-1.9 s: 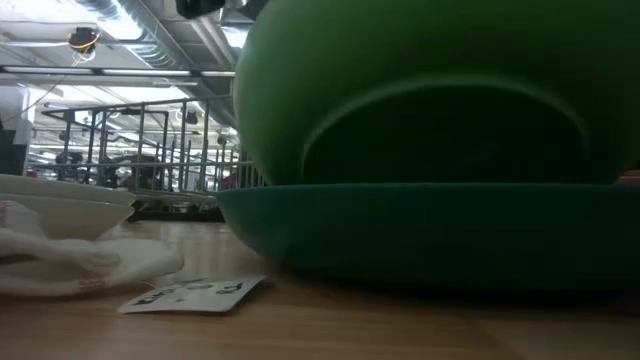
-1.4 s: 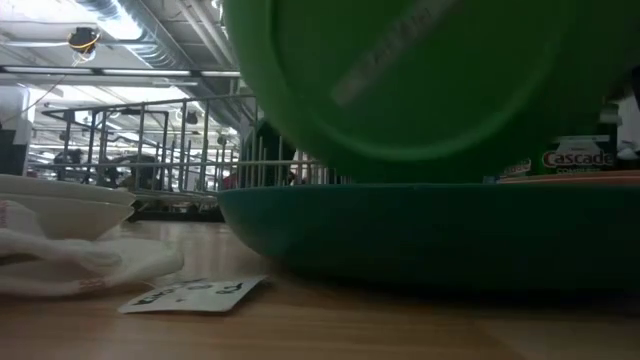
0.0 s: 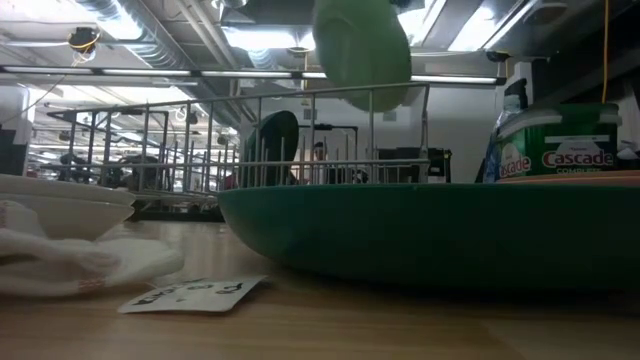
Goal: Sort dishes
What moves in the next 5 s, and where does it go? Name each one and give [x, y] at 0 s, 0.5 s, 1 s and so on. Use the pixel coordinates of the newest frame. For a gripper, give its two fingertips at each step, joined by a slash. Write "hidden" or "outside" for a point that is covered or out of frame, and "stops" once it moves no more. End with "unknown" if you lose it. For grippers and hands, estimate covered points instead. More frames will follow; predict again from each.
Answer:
light green plate: [362, 44] [336, 76] [323, 94] [312, 108] [304, 120] [304, 120] [302, 114] [301, 125] [302, 140] [303, 154] [303, 155]
right gripper: outside [330, 20]/[335, 27] [329, 35]/[334, 43] [329, 54]/[333, 63] [328, 69]/[332, 79] [328, 69]/[332, 79] [323, 63]/[327, 74] [320, 76]/[324, 86] [316, 92]/[322, 103] [314, 107]/[320, 117] [312, 110]/[318, 119]

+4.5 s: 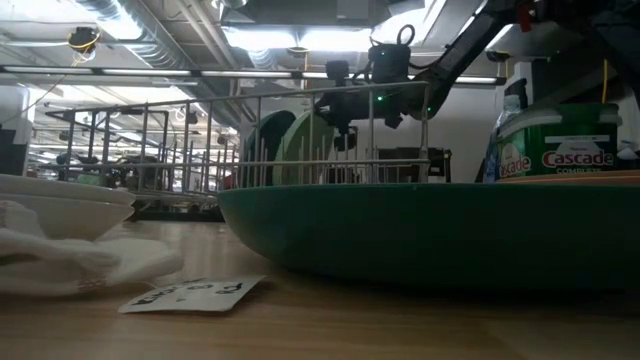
right gripper: [314, 107]/[320, 117] [312, 110]/[318, 119] [301, 119]/[311, 128] [300, 123]/[311, 132] [299, 127]/[310, 134] [294, 131]/[309, 136] [289, 128]/[318, 140] [309, 123]/[331, 141] [327, 96]/[346, 108] [345, 68]/[361, 76] [402, 84]/[414, 86]

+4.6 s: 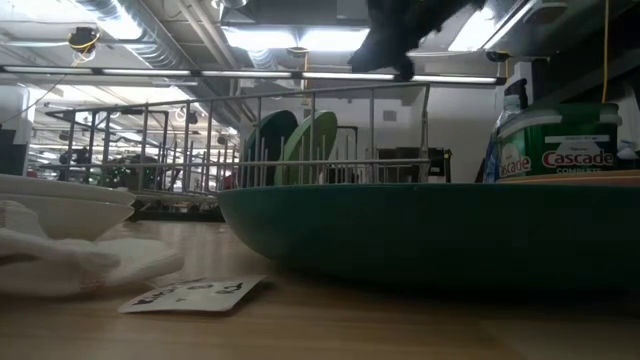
dark green plate: [452, 236] [452, 236] [452, 236] [452, 236] [452, 236] [445, 229] [429, 211] [426, 224] [428, 237] [424, 237] [414, 236]
right gripper: [349, 63]/[364, 69] [415, 89]/[427, 90] [482, 115]/[489, 111] [556, 120]/[566, 116] outside [634, 139]/[638, 142] [626, 176]/[638, 183] [612, 187]/[638, 194] [618, 173]/[638, 175] [610, 184]/[632, 186] [590, 199]/[610, 199]

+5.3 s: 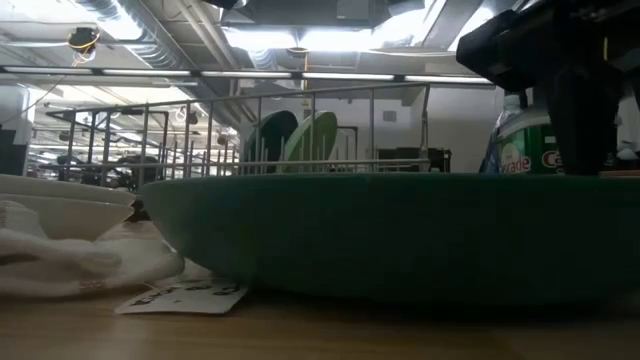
dark green plate: [408, 236] [409, 236] [408, 236] [421, 235] [461, 197] [429, 84] [401, 20] [368, 5] [369, 14] [376, 37] [367, 73]
right gripper: [583, 205]/[603, 205] [600, 211]/[624, 211] [608, 216]/[634, 216] [609, 212]/[624, 212] [638, 190]/[638, 190] outside outside outside outside outside [352, 31]/[358, 37]

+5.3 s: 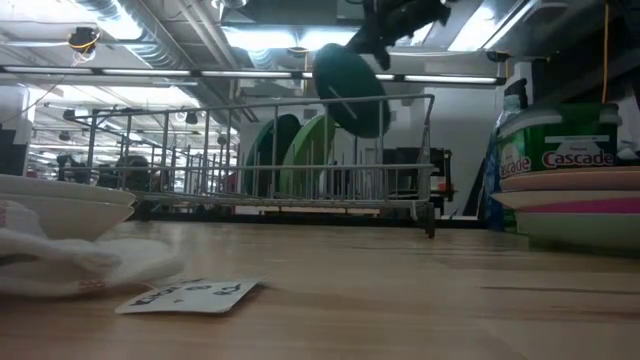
dark green plate: [351, 91] [339, 97] [332, 100] [329, 101] [338, 111] [337, 128] [342, 146] [344, 149] stops
right gripper: [340, 49]/[347, 55] [330, 53]/[336, 59] [331, 54]/[336, 62] [340, 55]/[344, 63] [349, 67]/[353, 77] [344, 85]/[349, 94] [336, 110]/[343, 118] [333, 118]/[341, 126] [333, 123]/[341, 130] [333, 125]/[343, 131] [337, 126]/[349, 134]

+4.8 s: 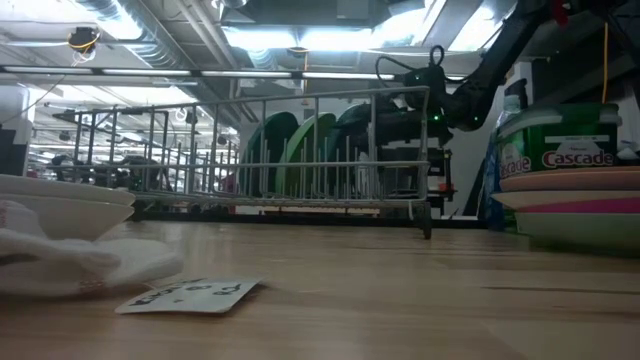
white cloth with paper tag: [70, 258] [70, 258] [70, 258] [70, 258] [70, 258] [70, 258] [70, 258] [70, 258] [80, 260] [105, 266] [143, 275]
stacked white plates: [40, 210] [40, 210] [40, 210] [40, 210] [40, 210] [40, 210] [40, 210] [40, 210] [48, 210] [69, 210] [103, 208]
right gripper: [335, 125]/[345, 132] [339, 127]/[356, 136] [344, 128]/[366, 140] [355, 121]/[378, 136] [361, 76]/[385, 82] [356, 4]/[378, 18] [362, 0]/[378, 1] [344, 81]/[360, 86] [334, 134]/[349, 142] stops

